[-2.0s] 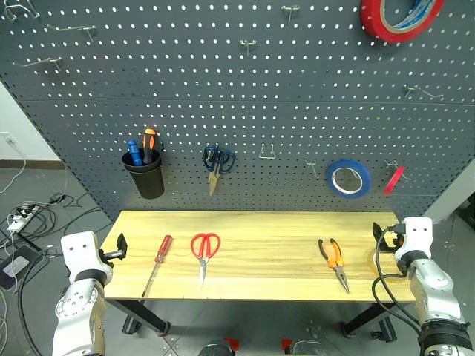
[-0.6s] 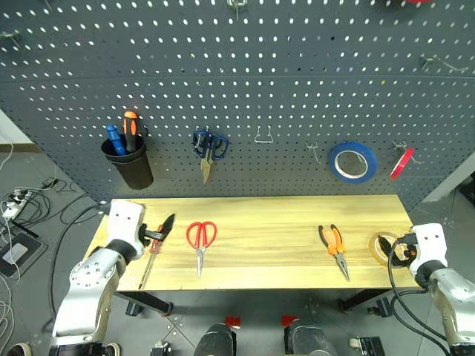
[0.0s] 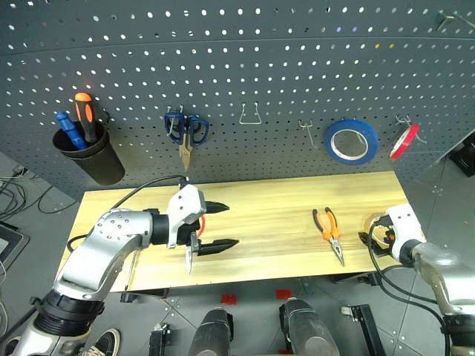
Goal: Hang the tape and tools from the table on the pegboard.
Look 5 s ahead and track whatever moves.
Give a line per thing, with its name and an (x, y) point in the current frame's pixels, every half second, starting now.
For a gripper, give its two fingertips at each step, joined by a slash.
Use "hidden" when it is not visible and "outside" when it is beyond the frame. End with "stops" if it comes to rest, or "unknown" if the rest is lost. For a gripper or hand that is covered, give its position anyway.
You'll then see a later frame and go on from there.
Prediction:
yellow tape roll: (381, 231) (385, 230) (387, 230) (350, 185) (320, 152) (310, 138) (303, 135) (299, 133) stops
orange-handled pliers: (330, 233) (331, 232) (332, 232) (327, 230) (328, 229) (330, 230) (327, 229) (324, 227) (307, 204) (280, 169) (252, 117)
left gripper: (230, 208)/(239, 241) (236, 209)/(245, 243) (237, 208)/(247, 243) (221, 192)/(237, 223) (218, 174)/(237, 203) (212, 181)/(231, 211) (200, 213)/(208, 247) (200, 213)/(207, 247) (192, 209)/(202, 240) (179, 201)/(193, 229) (163, 191)/(181, 215)
right gripper: (358, 233)/(385, 220) (365, 231)/(382, 223) (370, 231)/(379, 226) (326, 203)/(334, 197) (299, 174)/(305, 166) (294, 192)/(312, 174) (303, 236)/(331, 225) (312, 229)/(332, 224) (298, 207)/(313, 204) (273, 177)/(285, 173) (243, 131)/(255, 126)

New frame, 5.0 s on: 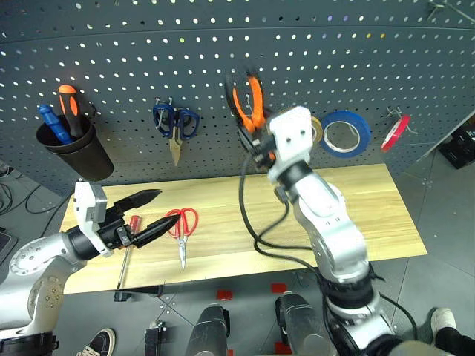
yellow tape roll: (298, 132) (298, 131) (300, 132) (302, 132) (304, 133) (303, 133) (304, 134) (306, 134) (308, 133) stops
orange-handled pliers: (252, 117) (225, 55) (233, 83) (243, 95) (248, 96) (248, 96) (249, 97) (251, 98) (254, 96) stops
red-handled scissors: (181, 233) (181, 233) (183, 232) (183, 231) (186, 230) (186, 230) (185, 228) (186, 218) (196, 196) (191, 167) (190, 142)
red-handled screwdriver: (128, 248) (128, 248) (129, 247) (130, 247) (133, 245) (133, 245) (134, 245) (135, 244) (136, 243) hidden hidden
left gripper: (163, 191)/(181, 215) (165, 180)/(185, 206) (170, 176)/(192, 200) (174, 180)/(197, 202) (165, 221)/(192, 228) (171, 239)/(194, 238) (177, 239)/(187, 239) (178, 228)/(184, 229) (183, 207)/(189, 209) (178, 178)/(184, 181) (177, 155)/(183, 158)
right gripper: (243, 131)/(255, 126) (217, 73)/(231, 67) (228, 101)/(239, 96) (231, 133)/(256, 127) (236, 208)/(257, 186) (240, 241)/(256, 211) (243, 238)/(258, 208) (248, 236)/(262, 202) (246, 234)/(258, 190) (245, 223)/(257, 179) (242, 211)/(255, 167)

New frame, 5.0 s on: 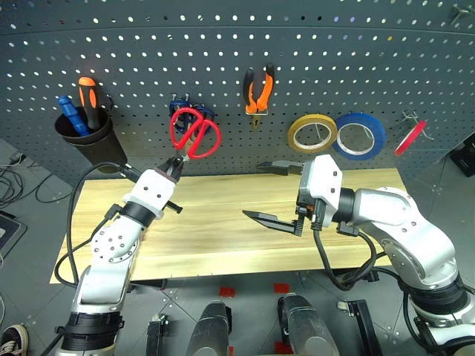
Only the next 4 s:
yellow tape roll: (312, 133) (310, 133) (310, 131) (308, 123) (306, 120) (311, 120) (315, 127) (312, 130) (310, 131)
orange-handled pliers: (258, 96) (256, 96) (256, 93) (250, 81) (246, 78) (253, 77) (261, 87) (258, 92) (258, 94)
red-handled scissors: (190, 142) (187, 131) (187, 131) (177, 123) (170, 121) (175, 121) (186, 125) (186, 129) (186, 130)
red-handled screwdriver: hidden hidden (136, 240) (130, 240) (134, 240) (125, 225) (81, 111) (56, 79) (88, 113)
left gripper: (177, 155)/(183, 158) (174, 168)/(197, 182) (104, 225)/(141, 228) (108, 225)/(139, 224) (124, 220)/(143, 218) (123, 201)/(136, 202) (65, 77)/(86, 78) (5, 23)/(43, 25) (4, 39)/(52, 37)
right gripper: (242, 211)/(255, 167) (245, 211)/(259, 168) (220, 220)/(240, 185) (214, 213)/(236, 190) (198, 223)/(215, 183) (201, 220)/(214, 174) (205, 202)/(215, 151) (202, 188)/(213, 136) (202, 183)/(213, 131)

